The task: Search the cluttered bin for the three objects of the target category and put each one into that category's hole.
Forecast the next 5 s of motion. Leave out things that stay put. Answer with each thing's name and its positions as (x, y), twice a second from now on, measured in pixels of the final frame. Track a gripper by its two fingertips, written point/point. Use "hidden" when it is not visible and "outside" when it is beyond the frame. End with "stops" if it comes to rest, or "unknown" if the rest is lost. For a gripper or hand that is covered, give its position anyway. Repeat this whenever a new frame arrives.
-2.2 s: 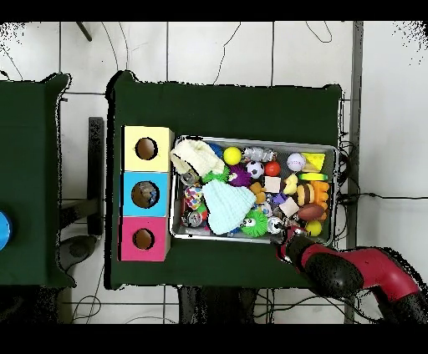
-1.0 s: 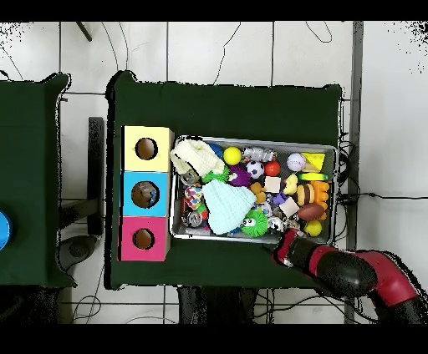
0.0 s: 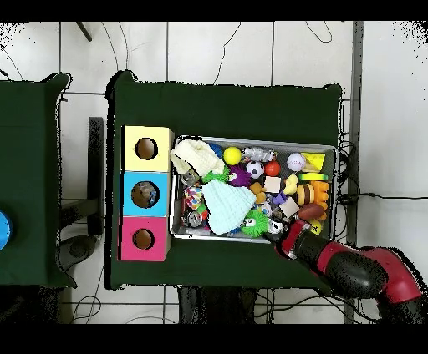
gripper: (266, 229)/(273, 217) (267, 219)/(274, 207) (266, 211)/(272, 199) (265, 209)/(271, 198) (257, 210)/(263, 199) (245, 212)/(251, 201) (248, 211)/(254, 200) (251, 212)/(255, 201) (253, 214)/(255, 204) (259, 214)/(261, 204) (261, 217)/(266, 206)

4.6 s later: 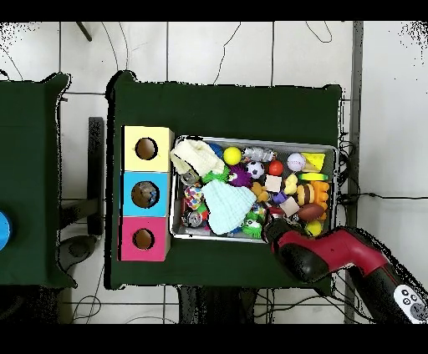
green spiky ball with face: (254, 225) (255, 225) (255, 225) (253, 225) (254, 226) (255, 226) (256, 226) (258, 226) (258, 226) (259, 225) (262, 214)
gripper: (259, 215)/(261, 204) (261, 217)/(267, 206) (259, 219)/(265, 209) (253, 218)/(257, 207) (257, 225)/(261, 214) (257, 225)/(260, 214) (263, 220)/(263, 220) (268, 225)/(268, 225) (270, 226)/(270, 226) (274, 223)/(274, 223) (271, 218)/(271, 218)

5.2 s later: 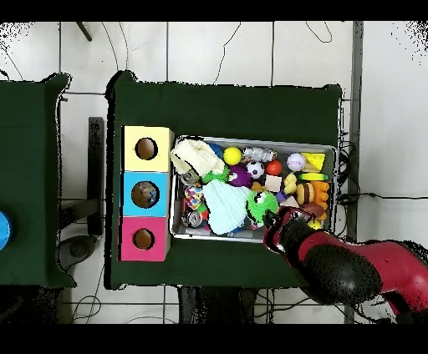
green spiky ball with face: (263, 208) (256, 206) (251, 205) (257, 202) (252, 206) (236, 211) (233, 216) (217, 218) (187, 219) (193, 208) (191, 208)
gripper: (269, 211)/(269, 211) (262, 207)/(262, 207) (261, 206)/(261, 206) (261, 206)/(261, 206) (254, 209)/(254, 209) (238, 214)/(238, 214) (228, 218)/(228, 218) (223, 229)/(227, 220) (223, 232)/(230, 218) (224, 233)/(231, 219) (237, 238)/(244, 224)

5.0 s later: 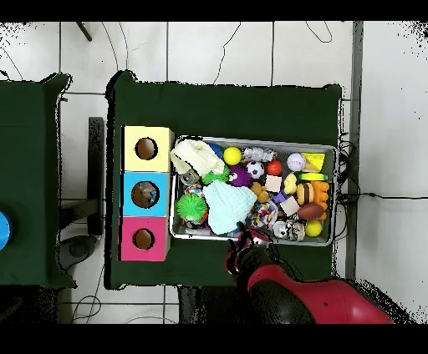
gripper: (236, 237)/(243, 224) (252, 241)/(260, 228) (261, 241)/(269, 228) (265, 239)/(274, 227) (261, 229)/(269, 217) (251, 222)/(257, 210) (248, 218)/(253, 206) (254, 210)/(260, 198) (258, 199)/(264, 188) (260, 194)/(266, 183) (260, 191)/(267, 180)

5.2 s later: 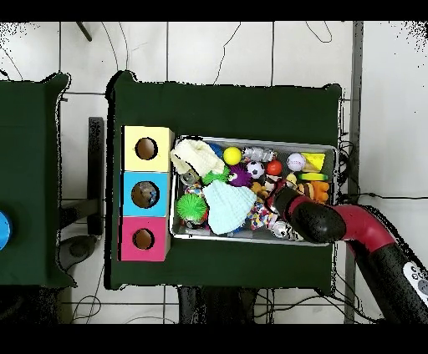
gripper: (261, 190)/(267, 179) (263, 186)/(269, 175) (264, 186)/(269, 174) (268, 191)/(273, 180) (273, 198)/(279, 186) (274, 200)/(280, 188) (266, 198)/(271, 187) (266, 198)/(271, 187) (265, 198)/(270, 186) (260, 200)/(265, 189) (259, 206)/(262, 194)

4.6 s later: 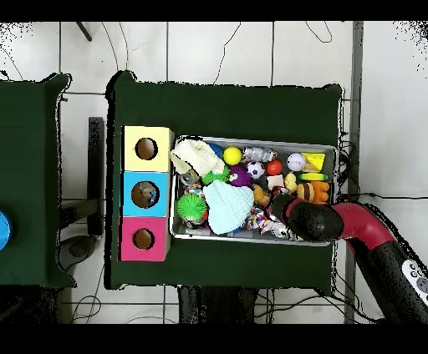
gripper: (260, 202)/(264, 190) (259, 206)/(262, 196) (260, 202)/(260, 202) (260, 202)/(260, 202) (261, 217)/(261, 217) (266, 227)/(266, 227) (268, 220)/(268, 220) (277, 226)/(277, 226) (275, 228)/(275, 228) (268, 221)/(268, 221) (275, 212)/(275, 212)

